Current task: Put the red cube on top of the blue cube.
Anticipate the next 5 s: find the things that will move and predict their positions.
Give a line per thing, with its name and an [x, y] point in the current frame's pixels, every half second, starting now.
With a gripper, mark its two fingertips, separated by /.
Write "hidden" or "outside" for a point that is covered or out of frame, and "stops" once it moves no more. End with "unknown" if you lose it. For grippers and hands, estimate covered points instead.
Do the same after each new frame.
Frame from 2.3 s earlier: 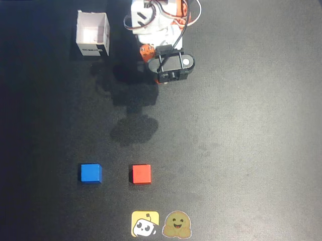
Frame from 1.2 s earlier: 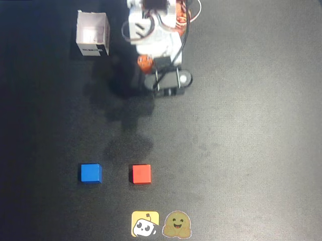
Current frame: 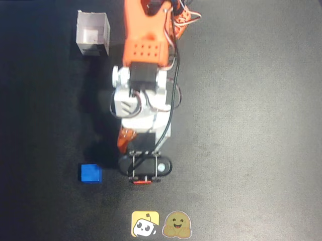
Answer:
red cube: [142, 174] [142, 174] [142, 174] [142, 174] [142, 174] [143, 174] [144, 174] [138, 168] [123, 163] [100, 158] [84, 158]
gripper: [152, 150]/[128, 148] [154, 167]/[129, 166] [158, 177]/[133, 177] [158, 177]/[133, 176] [159, 176]/[134, 174] [156, 174]/[133, 172] [156, 173]/[143, 172] [151, 166]/[139, 163] [133, 162]/[120, 158] [111, 154]/[99, 148] [93, 158]/[81, 151]

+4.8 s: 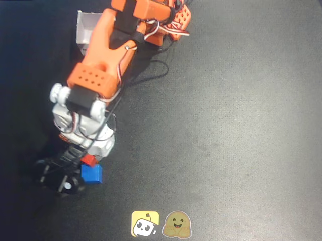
red cube: [87, 155] [81, 162] [82, 166] [82, 169] [82, 170] [85, 169] [87, 167] stops
gripper: [98, 157]/[87, 150] [92, 163]/[80, 156] [92, 167]/[80, 160] [92, 170]/[80, 163] [92, 172]/[80, 165] [97, 168]/[85, 161] [97, 168]/[85, 161] [97, 170]/[85, 163] [97, 170]/[82, 162] [98, 170]/[76, 158] [101, 171]/[78, 159]

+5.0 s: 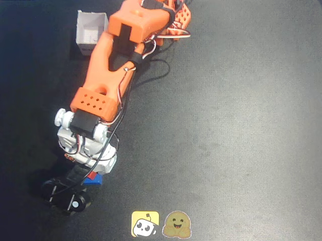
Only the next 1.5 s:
gripper: [101, 171]/[78, 159] [97, 174]/[70, 161] [98, 165]/[68, 152] [122, 124]/[122, 124]

